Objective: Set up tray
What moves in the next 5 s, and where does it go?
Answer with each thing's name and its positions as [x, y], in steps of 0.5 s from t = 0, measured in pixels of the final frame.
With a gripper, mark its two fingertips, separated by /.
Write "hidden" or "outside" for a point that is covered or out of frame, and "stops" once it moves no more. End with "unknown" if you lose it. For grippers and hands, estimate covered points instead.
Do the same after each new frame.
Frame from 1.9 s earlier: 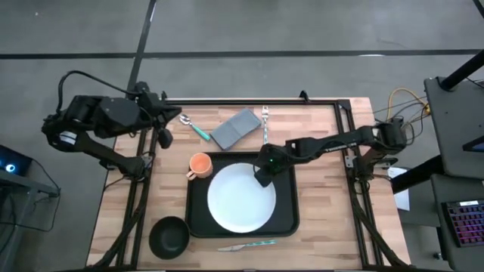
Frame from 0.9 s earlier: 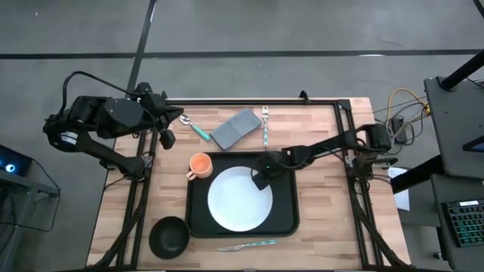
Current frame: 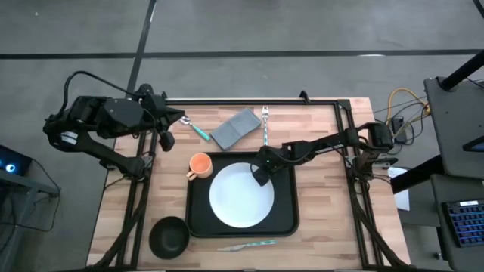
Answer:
black bowl: [169, 237] [169, 237] [169, 237] [169, 237] [169, 237] [169, 237] [169, 237] [169, 237] [169, 240] [167, 236] [185, 214]
robot's left gripper: [185, 112]/[185, 112] [185, 115]/[185, 115] [181, 143]/[181, 143] [166, 175]/[166, 175] [167, 184]/[167, 187] [167, 199]/[166, 203] [172, 215]/[171, 219] [171, 216]/[170, 220] [172, 221]/[171, 225] [170, 220]/[170, 220] [183, 196]/[183, 196]
robot's right gripper: [261, 174]/[261, 174] [258, 173]/[260, 171] [271, 156]/[273, 154] [286, 151]/[288, 148] [287, 154]/[290, 149] [287, 154]/[290, 149] [287, 155]/[290, 150] [287, 155]/[290, 150] [287, 156]/[290, 151] [287, 154]/[290, 148] [287, 151]/[289, 145]

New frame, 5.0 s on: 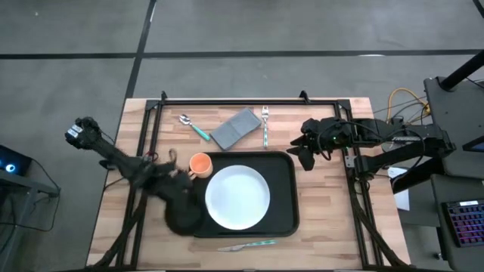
black bowl: [185, 214] [221, 197] [237, 191] stops
robot's left gripper: [183, 196]/[183, 196] [221, 170]/[221, 170] [233, 176]/[233, 176] [230, 179]/[230, 179] [231, 175]/[232, 176] [203, 144]/[204, 146] [196, 139]/[197, 140] [197, 144]/[198, 145] stops
robot's right gripper: [287, 151]/[289, 145] [287, 151]/[289, 145] [287, 151]/[289, 145] [287, 151]/[289, 145] [286, 152]/[288, 146] [272, 145]/[276, 139] [250, 122]/[255, 119] [244, 110]/[253, 107] [250, 112]/[257, 109] [251, 112]/[258, 110] [253, 118]/[259, 117]

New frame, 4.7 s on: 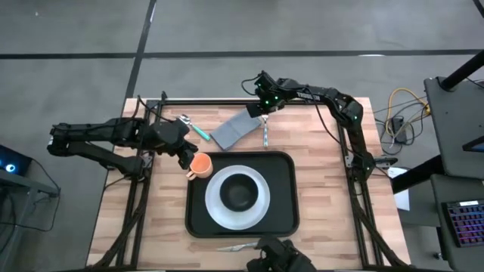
gray folded napkin: [235, 129] [235, 129] [235, 129] [235, 130] [235, 130] [239, 126] [255, 116] [279, 140] [287, 195] [290, 231] [285, 235]
robot's right gripper: [253, 115]/[260, 114] [252, 119]/[259, 118] [254, 123]/[261, 123] [254, 123]/[261, 122] [254, 126]/[254, 126] [256, 120]/[256, 120] [263, 105]/[263, 105] [291, 128]/[291, 128] [307, 187]/[307, 187] [308, 240]/[308, 240] [295, 239]/[295, 239]

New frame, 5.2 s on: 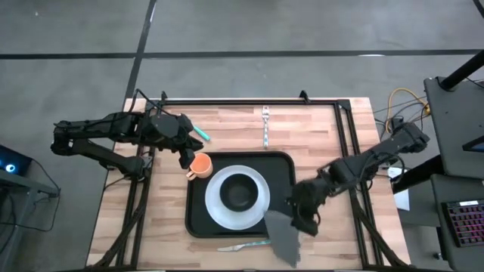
gray folded napkin: [284, 237] [282, 218] [281, 201] [281, 196] [280, 191] [280, 188] stops
robot's right gripper: [293, 226]/[293, 226] [296, 197]/[296, 197] [290, 185]/[290, 185] [288, 179]/[288, 179] [286, 168]/[286, 166] [284, 164]/[285, 160] [282, 179]/[283, 175] [272, 199]/[272, 199] [271, 217]/[271, 217] [267, 218]/[267, 218] [262, 216]/[262, 216]

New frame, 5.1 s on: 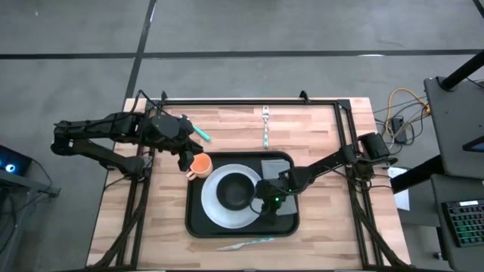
robot's left gripper: [203, 148]/[204, 150] [203, 149]/[204, 151] [203, 149]/[203, 151] [203, 149]/[203, 151] [198, 123]/[200, 124] [198, 121]/[199, 123] [200, 127]/[201, 128] [200, 128]/[201, 129] stops
robot's right gripper: [261, 216]/[261, 216] [272, 206]/[272, 206] [279, 204]/[279, 204] [278, 207]/[278, 207] [270, 153]/[270, 153] [252, 115]/[255, 114] [254, 110]/[259, 109] [259, 119]/[266, 119] [261, 121]/[268, 121] [260, 125]/[267, 125] [265, 121]/[265, 121]

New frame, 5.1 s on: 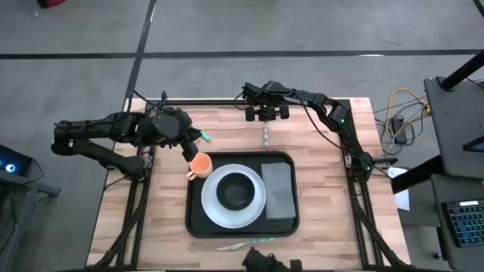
fork with teal patterned handle: [265, 127] [265, 127] [265, 127] [265, 127] [266, 125] [267, 123] [272, 134] [276, 165] [272, 185] [272, 191] [272, 192]
robot's right gripper: [265, 121]/[266, 121] [264, 121]/[267, 121] [263, 124]/[267, 123] [263, 126]/[267, 126] [264, 130]/[268, 130] [265, 133]/[265, 132] [272, 131]/[273, 131] [273, 173]/[273, 173] [270, 191]/[270, 191] [270, 196]/[271, 196] [269, 196]/[270, 195]

